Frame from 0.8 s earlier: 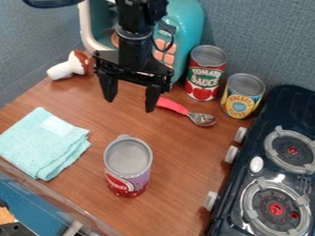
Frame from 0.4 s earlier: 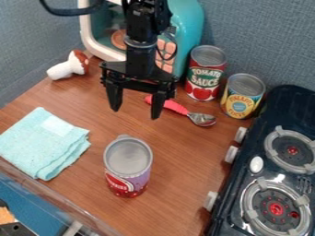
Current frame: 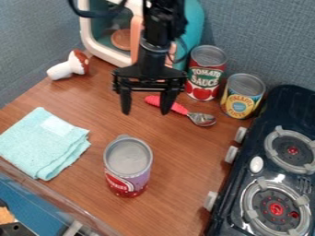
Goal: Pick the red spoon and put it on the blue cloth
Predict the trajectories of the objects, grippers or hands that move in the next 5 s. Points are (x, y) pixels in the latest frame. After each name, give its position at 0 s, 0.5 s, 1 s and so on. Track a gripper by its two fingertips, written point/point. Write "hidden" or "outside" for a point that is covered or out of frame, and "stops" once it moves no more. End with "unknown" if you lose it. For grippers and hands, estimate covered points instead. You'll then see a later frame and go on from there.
red-handled spoon: (181, 110) (181, 110) (181, 110) (181, 110) (180, 111) (178, 116) (159, 102) (121, 105) (76, 121) (57, 133) (55, 140)
black robot gripper: (126, 114)/(164, 114) (144, 114)/(170, 103) (157, 111)/(176, 95) (162, 113)/(179, 99) (165, 114)/(179, 103) (164, 118)/(174, 111) (141, 103)/(154, 94) (102, 105)/(117, 96) (57, 121)/(72, 112) (38, 134)/(52, 125) (31, 143)/(51, 130)

